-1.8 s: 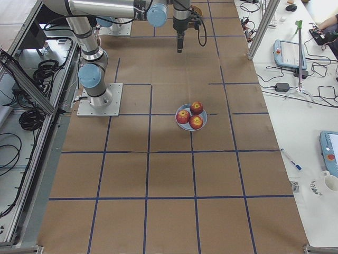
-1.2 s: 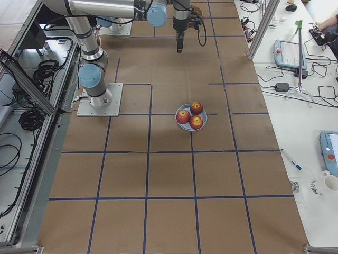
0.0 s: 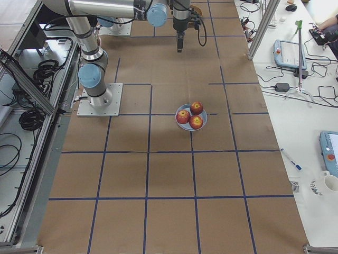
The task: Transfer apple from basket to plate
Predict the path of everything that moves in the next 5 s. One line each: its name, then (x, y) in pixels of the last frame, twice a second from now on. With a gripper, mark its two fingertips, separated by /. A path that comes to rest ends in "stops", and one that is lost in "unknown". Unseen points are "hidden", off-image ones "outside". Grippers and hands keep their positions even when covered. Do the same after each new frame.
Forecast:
right gripper: (178, 15)/(178, 11) (183, 14)/(183, 11) (187, 14)/(187, 10) (187, 14)/(187, 10) (187, 14)/(187, 10) (187, 12)/(187, 9) (187, 13)/(187, 9) (185, 21)/(185, 16) (184, 36)/(184, 31) (184, 49)/(184, 44) (184, 54)/(184, 48)

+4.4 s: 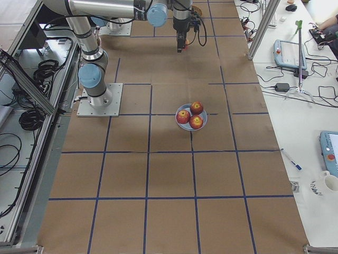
red-yellow apple: (184, 43) (184, 48) (184, 53) stops
left gripper: (180, 52)/(180, 47) (180, 52)/(180, 47) (180, 52)/(180, 47) (180, 52)/(180, 46) (180, 51)/(180, 46) (180, 51)/(180, 45) (183, 48)/(183, 43) (186, 47)/(186, 42) (186, 54)/(185, 48) (185, 59)/(185, 53) (185, 58)/(185, 52)
right gripper: (184, 48)/(184, 43) (184, 53)/(184, 47) (184, 57)/(184, 52) (183, 51)/(183, 46) (182, 42)/(182, 37) (182, 34)/(182, 29) outside outside outside outside outside

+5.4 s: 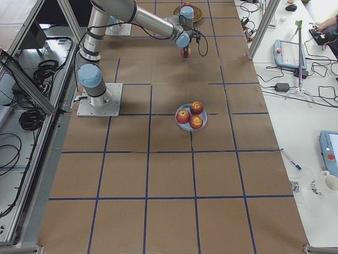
red-yellow apple: (185, 52) (187, 63) (188, 73) (190, 86) (192, 100) (192, 103) (192, 106) stops
left gripper: (185, 57)/(185, 52) (187, 68)/(187, 62) (189, 78)/(188, 72) (192, 92)/(190, 85) (195, 106)/(191, 99) (196, 107)/(192, 100) (197, 109)/(193, 101) (197, 108)/(193, 100) (190, 89)/(188, 82) (183, 70)/(182, 64) (176, 53)/(177, 48)

